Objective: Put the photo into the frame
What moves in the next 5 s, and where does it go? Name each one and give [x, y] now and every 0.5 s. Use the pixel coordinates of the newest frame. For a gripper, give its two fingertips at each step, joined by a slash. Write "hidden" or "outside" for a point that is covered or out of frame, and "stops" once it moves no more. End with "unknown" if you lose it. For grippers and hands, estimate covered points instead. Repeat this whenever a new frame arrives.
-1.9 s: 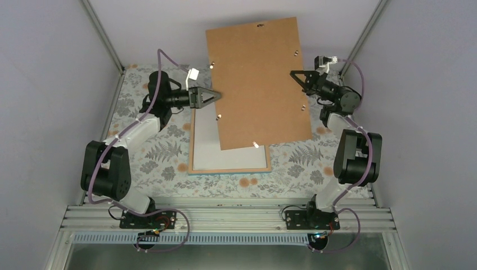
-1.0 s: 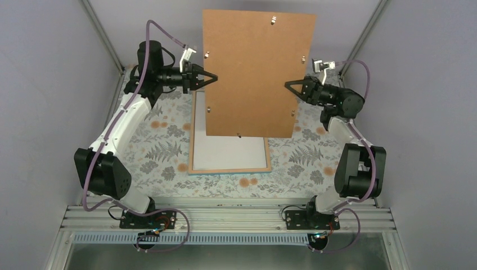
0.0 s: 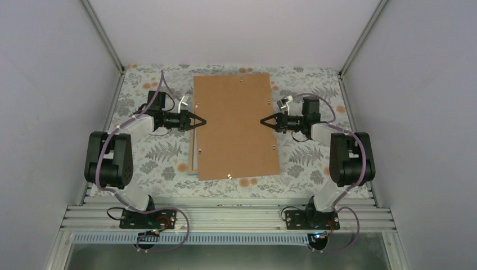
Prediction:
brown backing board: [236, 125] [232, 128] [228, 130] [224, 131] [225, 131] [225, 131] [229, 130] [230, 128] [231, 127] stops
robot's left gripper: [204, 122]/[204, 122] [203, 124]/[203, 124] [197, 126]/[199, 125] [192, 124]/[200, 122] [185, 124]/[195, 125] [187, 128]/[191, 128] [194, 127]/[198, 127] [195, 125]/[199, 125] [196, 123]/[203, 125] [200, 118]/[208, 122] [193, 96]/[201, 100]
robot's right gripper: [262, 121]/[262, 122] [257, 124]/[258, 125] [258, 124]/[261, 127] [259, 122]/[263, 126] [267, 120]/[272, 124] [267, 125]/[271, 128] [266, 126]/[269, 129] [266, 126]/[269, 128] [267, 125]/[270, 128] [267, 125]/[270, 127] [267, 115]/[271, 117]

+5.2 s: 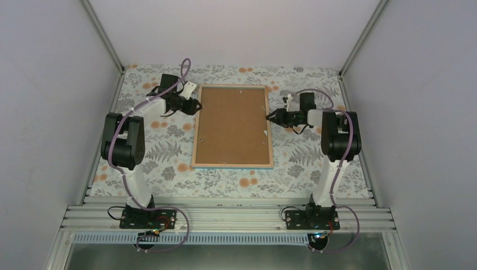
robot's left gripper: [194, 103]/[201, 107] [214, 131]/[217, 141] [224, 150]/[223, 161] [226, 152]/[224, 163] [227, 142]/[228, 153] [228, 145]/[227, 157] [234, 147]/[231, 159] [234, 139]/[233, 150] [233, 147]/[230, 159] [233, 144]/[231, 155] [217, 109]/[225, 131]
robot's right gripper: [266, 118]/[271, 120] [266, 116]/[270, 116] [256, 129]/[259, 130] [255, 133]/[258, 134] [255, 134]/[258, 135] [253, 140]/[256, 139] [251, 151]/[252, 151] [251, 153]/[252, 152] [250, 153]/[251, 153] [250, 154]/[251, 153] [244, 147]/[245, 147]

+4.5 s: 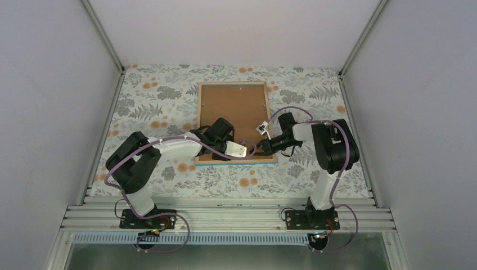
brown backing board: [235, 122] [235, 122] [235, 122] [234, 128] [234, 132] [234, 132] stops
wooden picture frame: [235, 122] [235, 122] [235, 122] [234, 128] [234, 132] [234, 132] stops
robot's left gripper: [233, 144]/[231, 155] [220, 114]/[226, 137] [186, 98]/[204, 110] [182, 119]/[200, 129] [186, 121]/[199, 128] [188, 128]/[197, 132] [191, 134]/[197, 136] [195, 135]/[197, 136] stops
robot's right gripper: [250, 154]/[251, 153] [245, 150]/[246, 149] [234, 149]/[236, 148] [231, 164]/[232, 163] [227, 161]/[229, 157] [215, 145]/[218, 138] [206, 147]/[210, 139] [200, 148]/[204, 140] [200, 147]/[202, 141] [199, 147]/[202, 140] [204, 151]/[207, 143]

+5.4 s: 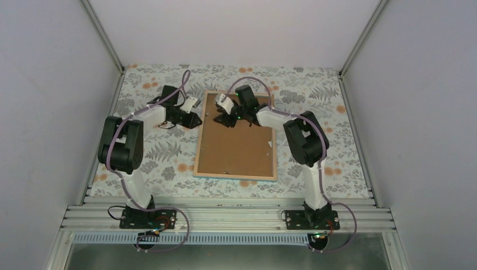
robot's left gripper: [198, 122]/[202, 123] [200, 116]/[204, 117] [202, 115]/[202, 115] [202, 115]/[202, 115] [201, 116]/[202, 116] [213, 107]/[226, 119] [240, 117]/[248, 137] [255, 129]/[258, 146] [260, 142]/[261, 150] [267, 148]/[267, 152] [272, 151]/[272, 154]
robot's right gripper: [214, 120]/[218, 112] [213, 114]/[217, 108] [210, 115]/[213, 108] [207, 115]/[209, 109] [208, 118]/[210, 111] [230, 105]/[235, 97] [274, 105]/[283, 100] [275, 124]/[281, 124] [275, 139]/[281, 142] [275, 146]/[276, 148] [275, 146]/[276, 147]

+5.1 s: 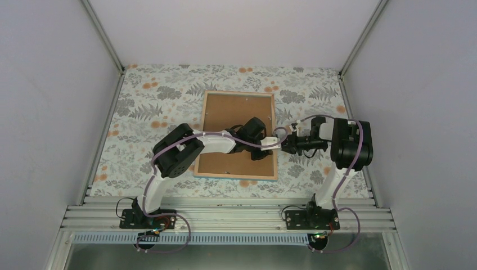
robot's left gripper: [272, 151]/[272, 154] [269, 140]/[271, 148] [261, 115]/[263, 121] [264, 114]/[267, 120] [269, 113]/[271, 116] [267, 112]/[270, 116] [239, 115]/[243, 130] [224, 152]/[222, 168] [231, 163]/[224, 178] [230, 170]/[223, 181] [229, 173]/[224, 179]
robot's right gripper: [275, 146]/[276, 147] [276, 141]/[278, 144] [278, 124]/[281, 126] [273, 120]/[275, 122] [273, 119]/[275, 120] [273, 119]/[275, 120] [269, 112]/[273, 112] [250, 131]/[253, 130] [248, 150]/[250, 150] stops

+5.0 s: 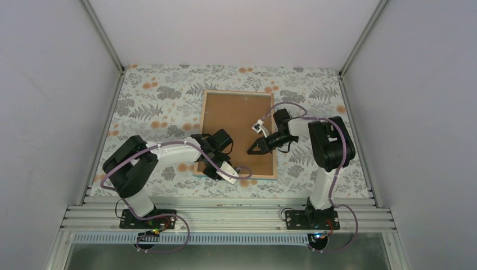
robot's left gripper: [229, 174]/[224, 180] [240, 121]/[239, 136] [243, 82]/[251, 94] [243, 89]/[250, 100] [243, 92]/[247, 99] [244, 93]/[245, 95] [245, 94]/[245, 95] [239, 86]/[243, 92] [227, 62]/[238, 83] [216, 87]/[224, 111] [240, 153]/[239, 174]
robot's right gripper: [248, 153]/[250, 153] [248, 152]/[250, 152] [252, 133]/[254, 132] [252, 134]/[254, 133] [250, 136]/[252, 136] [250, 136]/[252, 135] [250, 136]/[252, 136] [251, 130]/[255, 128] [265, 103]/[279, 94] [274, 91]/[292, 84] [274, 113]/[289, 111]

